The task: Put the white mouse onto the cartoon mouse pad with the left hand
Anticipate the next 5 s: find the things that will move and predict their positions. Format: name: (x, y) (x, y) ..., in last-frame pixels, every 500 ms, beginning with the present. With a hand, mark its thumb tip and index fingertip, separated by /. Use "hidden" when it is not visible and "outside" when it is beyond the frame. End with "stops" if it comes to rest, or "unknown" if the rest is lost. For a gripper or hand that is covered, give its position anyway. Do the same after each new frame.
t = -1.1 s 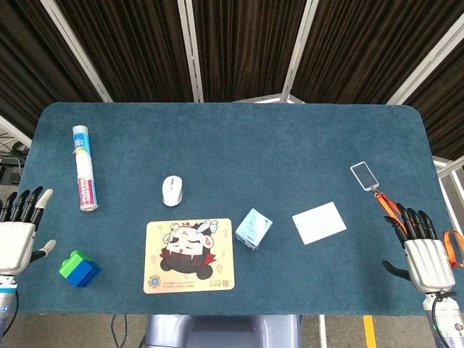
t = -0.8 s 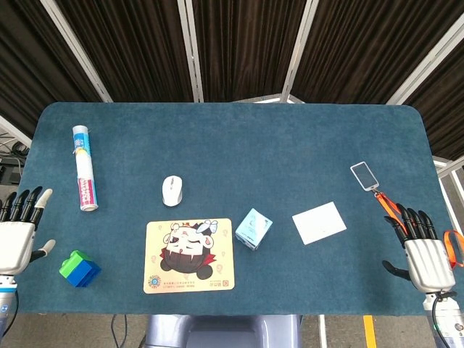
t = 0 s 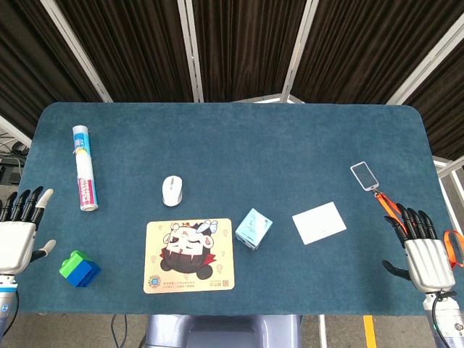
white computer mouse: (172, 191) (172, 191) (172, 191) (172, 191) (172, 191) (172, 191) (173, 191) (175, 193) (187, 218) (186, 244) (183, 246)
left robot hand: (54, 241)/(51, 191) (70, 225)/(78, 175) (123, 193)/(148, 165) (159, 188)/(180, 170) (170, 193)/(188, 176) (176, 196)/(193, 183) (175, 199)/(190, 186) (177, 202)/(193, 189) (187, 227)/(206, 215) (185, 253)/(204, 244) (183, 254)/(201, 244)

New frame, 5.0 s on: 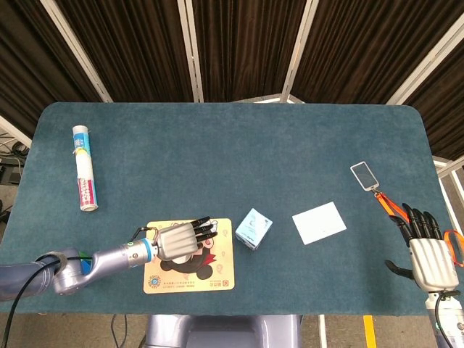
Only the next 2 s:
left robot hand: (183, 254)/(201, 244) (186, 255)/(207, 244) (171, 235)/(194, 215) (101, 234)/(125, 189) (58, 239)/(60, 188)

